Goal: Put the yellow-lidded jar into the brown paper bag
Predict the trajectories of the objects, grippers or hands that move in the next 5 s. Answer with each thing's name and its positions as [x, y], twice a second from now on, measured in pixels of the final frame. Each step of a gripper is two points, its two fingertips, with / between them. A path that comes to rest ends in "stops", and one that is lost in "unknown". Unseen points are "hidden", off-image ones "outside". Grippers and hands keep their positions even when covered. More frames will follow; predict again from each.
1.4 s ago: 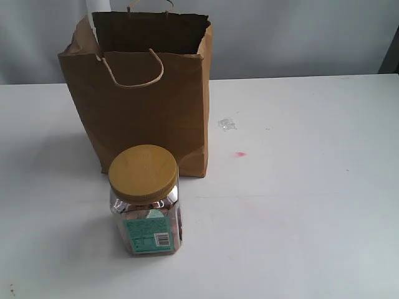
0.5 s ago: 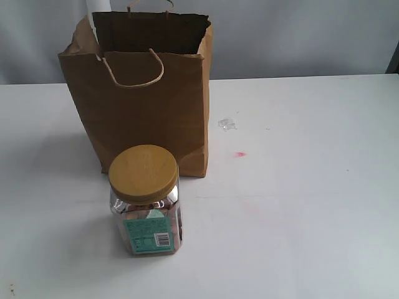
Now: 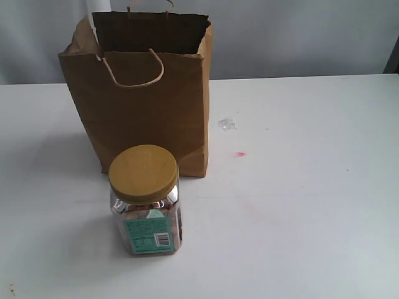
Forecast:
robot's right gripper: outside [344, 143]/[344, 143] [194, 141]/[194, 141] [139, 150]/[139, 150] [134, 158]/[142, 154] [97, 179]/[174, 138] [91, 163]/[167, 133] [99, 168]/[170, 140] [102, 183]/[170, 154] [106, 184]/[175, 161] [110, 186]/[171, 165]

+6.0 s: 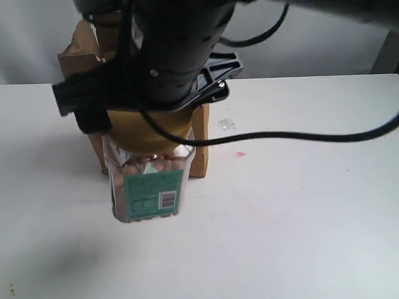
yellow-lidded clear jar: [149, 159] [122, 25] hidden [136, 10] hidden hidden hidden hidden hidden hidden hidden
brown paper bag: [142, 95] [142, 95] [142, 95] [142, 95] [142, 96] [144, 99] [147, 102] [151, 98] [154, 95] stops
robot's right gripper: [100, 125]/[179, 106] outside outside outside outside [124, 52]/[174, 42] [130, 65]/[179, 55] [132, 72]/[180, 64] [142, 91]/[187, 84] stops

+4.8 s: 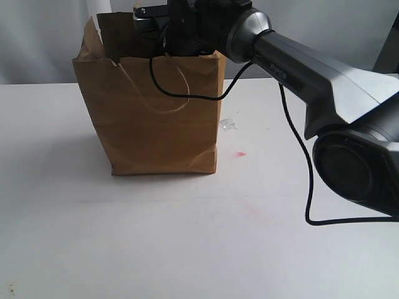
robot's right gripper: [141, 92]/[185, 84] [141, 92]/[185, 84] [138, 96]/[187, 86] [130, 70]/[178, 65] [150, 30]/[150, 30] outside outside [363, 170]/[363, 170] [371, 192]/[371, 192] outside outside

